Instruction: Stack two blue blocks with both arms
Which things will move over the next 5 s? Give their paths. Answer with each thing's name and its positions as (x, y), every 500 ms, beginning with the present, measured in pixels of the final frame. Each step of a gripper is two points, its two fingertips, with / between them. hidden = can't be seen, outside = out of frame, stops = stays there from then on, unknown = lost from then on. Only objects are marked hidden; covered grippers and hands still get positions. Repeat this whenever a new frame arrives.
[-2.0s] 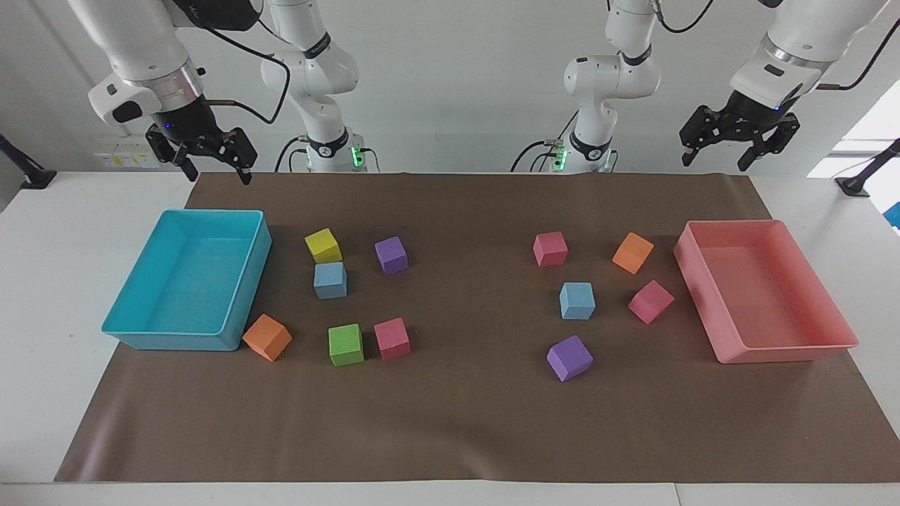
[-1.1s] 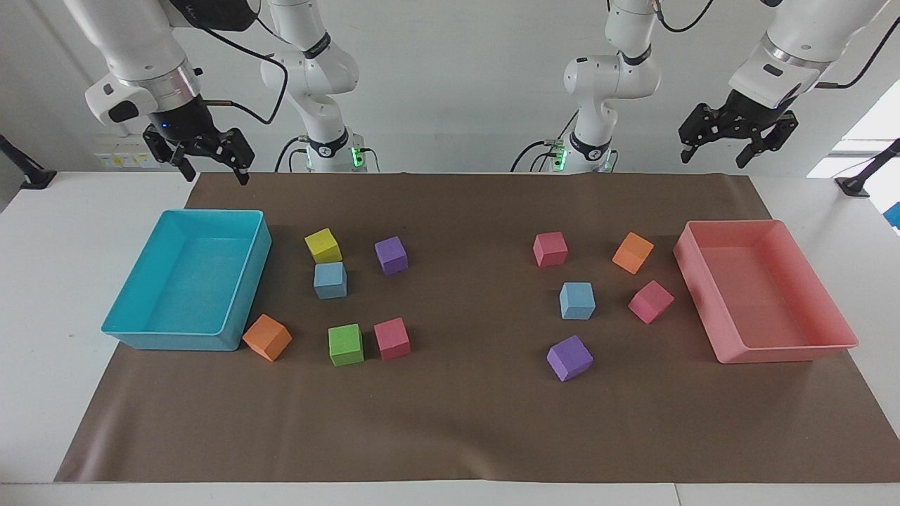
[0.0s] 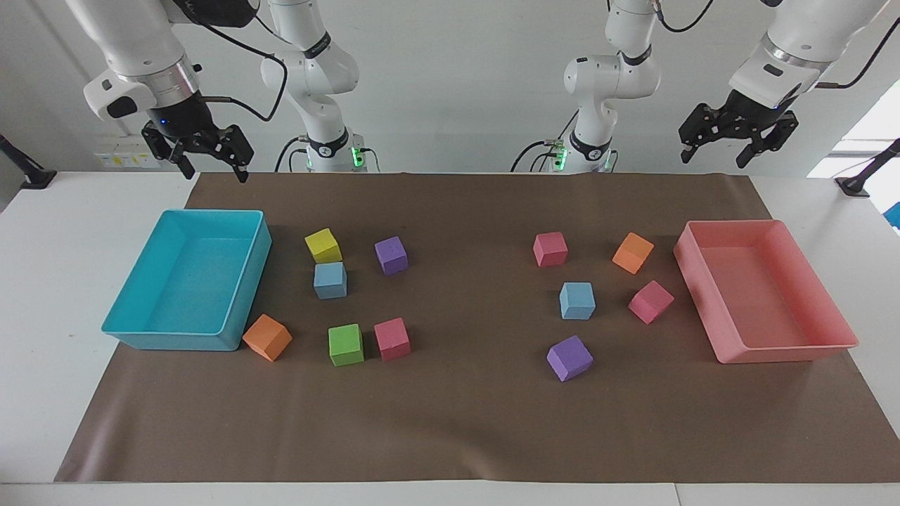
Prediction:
robot's right gripper: (192, 175)/(242, 179) (192, 175)/(242, 179) (192, 175)/(242, 179) (193, 175)/(243, 179) (199, 175)/(248, 179) (230, 208)/(277, 209) (285, 265)/(327, 255) (301, 276)/(340, 268) (307, 284)/(344, 277) (314, 285)/(351, 278) (321, 286)/(345, 281)

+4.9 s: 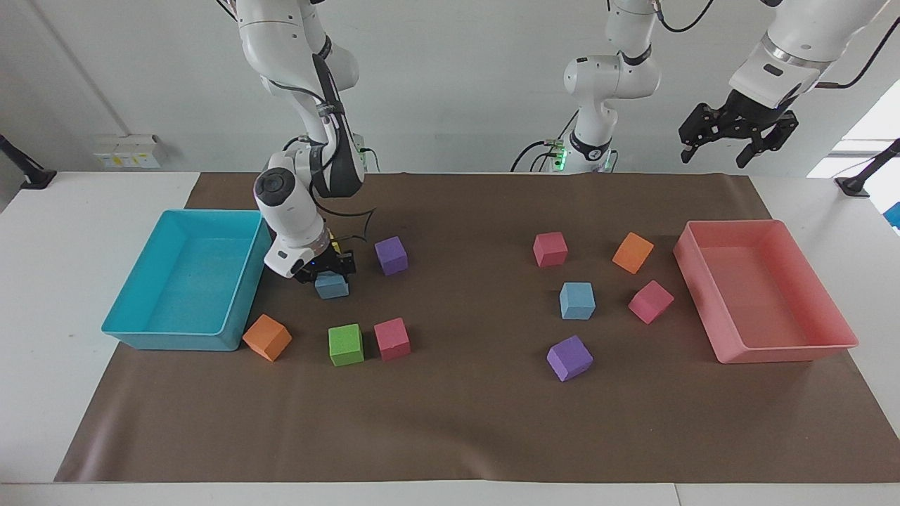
blue block: (330, 281) (330, 281) (327, 275) (387, 266) (448, 281) stops
robot's left gripper: (687, 159)/(738, 163) (687, 159)/(738, 163) (687, 159)/(738, 163) (687, 159)/(738, 163) (687, 159)/(738, 163) (687, 159)/(738, 163) (687, 159)/(738, 163) (687, 159)/(738, 163) (687, 159)/(738, 163) (685, 159)/(737, 163) (677, 176)/(729, 181)
robot's right gripper: (322, 286)/(345, 281) (315, 281)/(341, 276) (356, 268)/(382, 265) (404, 268)/(429, 267) (442, 284)/(466, 284) (439, 283)/(463, 285) (441, 282)/(465, 283) (437, 281)/(468, 282) (431, 280)/(469, 280) (374, 264)/(417, 265) (356, 261)/(396, 258)

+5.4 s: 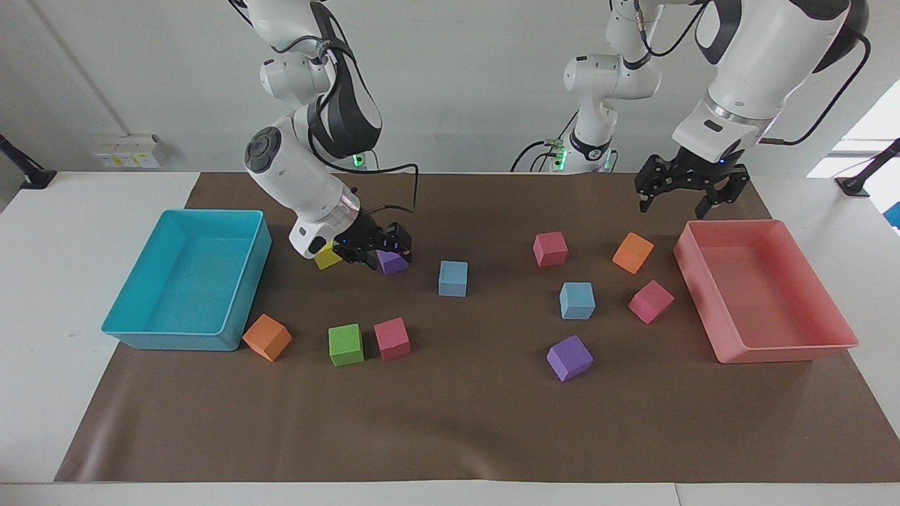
blue block: (577, 301) (577, 301) (577, 301) (577, 301) (577, 301) (577, 301) (579, 301) (565, 282) (520, 269) (481, 266) (451, 264)
robot's left gripper: (643, 210)/(695, 215) (596, 256)/(643, 259) (571, 281)/(614, 285) (565, 294)/(605, 298) (559, 297)/(598, 300) (560, 303)/(596, 306) (567, 305)/(590, 307) (554, 282)/(580, 283) (474, 263)/(499, 265) (445, 260)/(468, 262) (438, 267)/(462, 268)
robot's right gripper: (375, 265)/(408, 258) (403, 280)/(409, 278) (421, 287)/(421, 287) stops

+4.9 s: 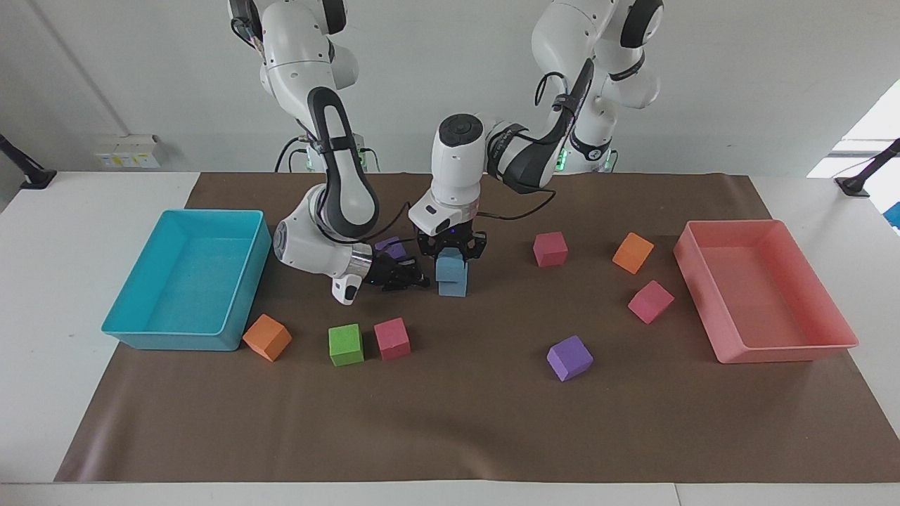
robot's left gripper: (437, 266)/(461, 267) (440, 269)/(464, 270) (442, 269)/(465, 270) (435, 266)/(473, 268) (460, 248)/(503, 250) (572, 233)/(621, 236) (645, 203)/(696, 208) (664, 163)/(716, 167) (668, 157)/(720, 161) stops
robot's right gripper: (427, 284)/(427, 284) (427, 284)/(427, 284) (427, 284)/(427, 283) (427, 284)/(427, 283) (426, 284)/(426, 284) (406, 288)/(406, 288) (345, 284)/(366, 278) (262, 274)/(306, 265) (212, 251)/(259, 246) (168, 194)/(222, 192) (176, 171)/(232, 169)

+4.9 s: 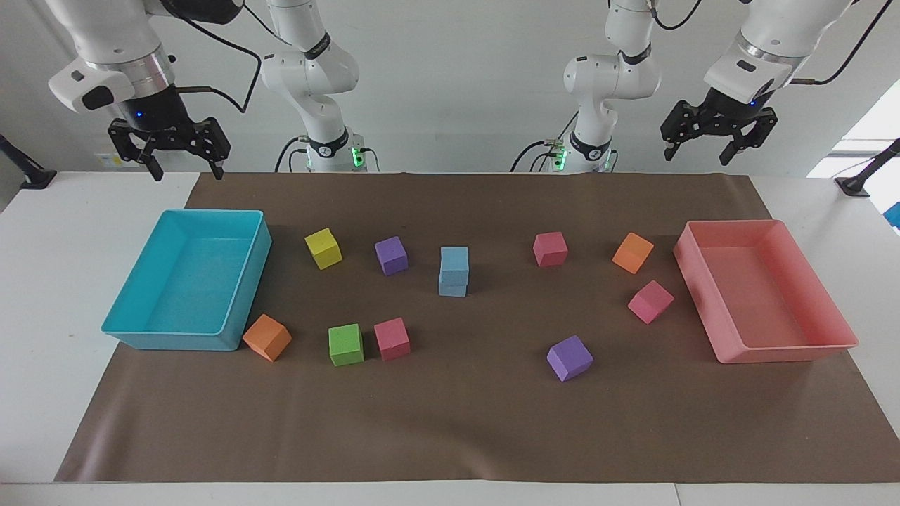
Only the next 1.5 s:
robot's right gripper: (170, 171)/(227, 170) (203, 169)/(254, 171) stops

